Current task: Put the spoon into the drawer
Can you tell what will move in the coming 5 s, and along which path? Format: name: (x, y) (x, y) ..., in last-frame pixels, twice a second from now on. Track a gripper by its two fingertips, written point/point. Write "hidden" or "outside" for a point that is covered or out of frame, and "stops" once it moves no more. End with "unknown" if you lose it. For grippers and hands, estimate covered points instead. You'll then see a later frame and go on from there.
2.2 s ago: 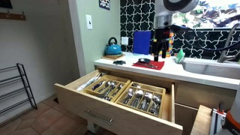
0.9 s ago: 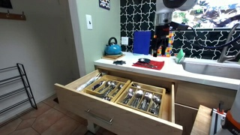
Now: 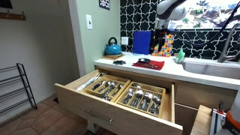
gripper: (159, 52)/(152, 53) (158, 54)/(151, 56) (156, 57)/(149, 59) (155, 59)/(148, 61) (151, 60)/(146, 61) (150, 61)/(146, 62) (150, 62)/(147, 63) (150, 63)/(147, 63) (149, 63)/(148, 63) (148, 62)/(148, 62) (147, 61)/(147, 61)

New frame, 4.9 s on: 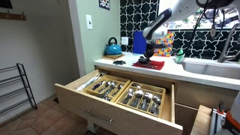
metal spoon: (146, 60) (145, 56) (139, 56) (134, 58) (130, 62) (124, 68) (116, 75) (113, 78) (112, 81) (111, 83) (110, 84)
gripper: (148, 61)/(147, 61) (146, 57)/(146, 57) (141, 56)/(141, 56) (131, 62)/(131, 62) (131, 63)/(131, 62) (125, 70)/(124, 70) (115, 76)/(115, 76) (112, 80)/(112, 79) (112, 79)/(112, 79) (112, 82)/(112, 82) (110, 84)/(110, 84)

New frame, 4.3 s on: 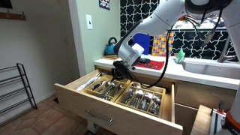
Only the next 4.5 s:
metal spoon: (111, 82) (110, 84) (110, 85) (109, 86) (109, 88) stops
gripper: (112, 81)/(112, 81) (111, 84)/(111, 84) (110, 85)/(109, 85) (110, 86)/(108, 84) (113, 88)/(107, 82) (113, 85)/(105, 78) (118, 79)/(109, 74) (124, 71)/(114, 68) (132, 67)/(121, 66) (140, 68)/(129, 68)

